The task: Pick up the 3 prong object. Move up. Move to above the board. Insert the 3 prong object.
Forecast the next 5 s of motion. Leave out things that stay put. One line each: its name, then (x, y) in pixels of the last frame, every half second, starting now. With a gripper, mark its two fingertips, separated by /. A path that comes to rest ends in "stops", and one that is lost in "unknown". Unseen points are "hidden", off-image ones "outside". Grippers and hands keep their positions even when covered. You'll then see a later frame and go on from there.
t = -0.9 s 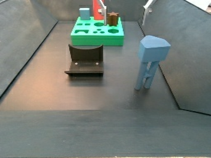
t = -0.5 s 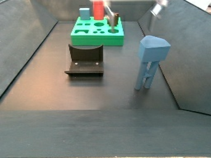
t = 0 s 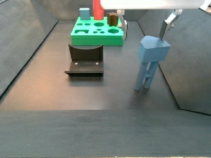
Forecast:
blue three-prong object: (151, 59) (151, 59) (151, 59) (151, 59) (151, 59) (152, 58) (155, 52) (164, 42) (170, 27) (159, 15) (142, 8)
gripper: (127, 38)/(159, 38) (134, 30)/(168, 28) (136, 45)/(168, 39) (138, 53)/(167, 47) (144, 61)/(156, 58) (144, 59)/(156, 56) (146, 56)/(158, 54) (152, 41)/(165, 39) (172, 31)/(188, 28) (147, 1)/(162, 1) outside

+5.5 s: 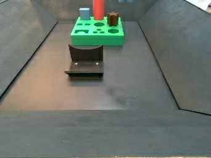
blue three-prong object: (126, 1) hidden hidden (112, 0) (107, 1) (102, 3) (100, 6) (100, 9) (99, 12) (99, 13) (99, 14)
gripper: outside outside outside outside outside outside outside (94, 1)/(104, 1) (94, 5)/(103, 5) (93, 6)/(102, 6) (93, 8)/(103, 8)

